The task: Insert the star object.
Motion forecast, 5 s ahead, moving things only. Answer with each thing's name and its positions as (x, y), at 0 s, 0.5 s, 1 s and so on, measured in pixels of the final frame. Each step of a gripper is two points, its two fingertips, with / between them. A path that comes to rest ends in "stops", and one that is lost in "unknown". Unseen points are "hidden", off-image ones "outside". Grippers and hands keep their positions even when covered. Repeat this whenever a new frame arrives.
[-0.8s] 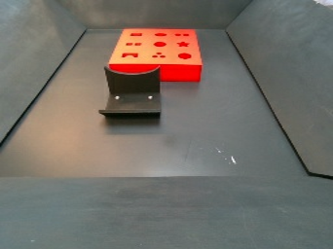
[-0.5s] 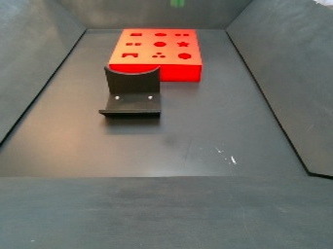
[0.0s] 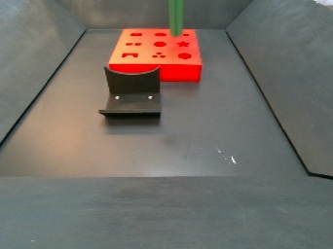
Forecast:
green star peg: (176, 6) (179, 15) (180, 16) (181, 16) (182, 16) (185, 16) (185, 17) (183, 18) (184, 23) (188, 29) (188, 30)
red block with shaped holes: (157, 54) (157, 54) (157, 54) (157, 54) (157, 54) (158, 54) (158, 54) (157, 54) (158, 54) (163, 55) (164, 55)
robot gripper: outside outside outside outside outside outside outside outside (175, 9)/(192, 9) (179, 17)/(195, 17) (179, 19)/(196, 19)

